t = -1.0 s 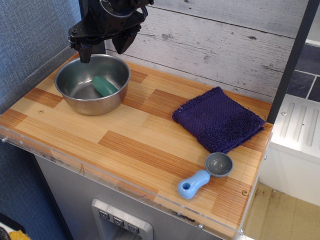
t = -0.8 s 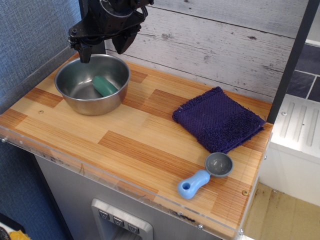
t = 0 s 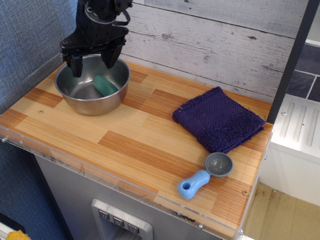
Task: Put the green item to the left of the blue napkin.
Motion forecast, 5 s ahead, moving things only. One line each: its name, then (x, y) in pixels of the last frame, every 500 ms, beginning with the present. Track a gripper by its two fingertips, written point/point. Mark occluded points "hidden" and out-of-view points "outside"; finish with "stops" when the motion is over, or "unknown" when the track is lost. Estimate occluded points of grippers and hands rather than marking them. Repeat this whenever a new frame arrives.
green toy cucumber: (106, 88) (103, 89) (97, 91) (92, 94) (94, 86) (111, 68) (149, 58) (166, 77) (175, 86) stops
black robot gripper: (77, 76)/(110, 67) (78, 87)/(106, 78) (82, 98)/(103, 90) (82, 100)/(99, 93) (83, 92)/(99, 83) (100, 74)/(114, 64) (136, 64)/(151, 53) (155, 82)/(169, 71) (165, 91)/(178, 82) (161, 95)/(179, 83) (156, 93)/(179, 78)

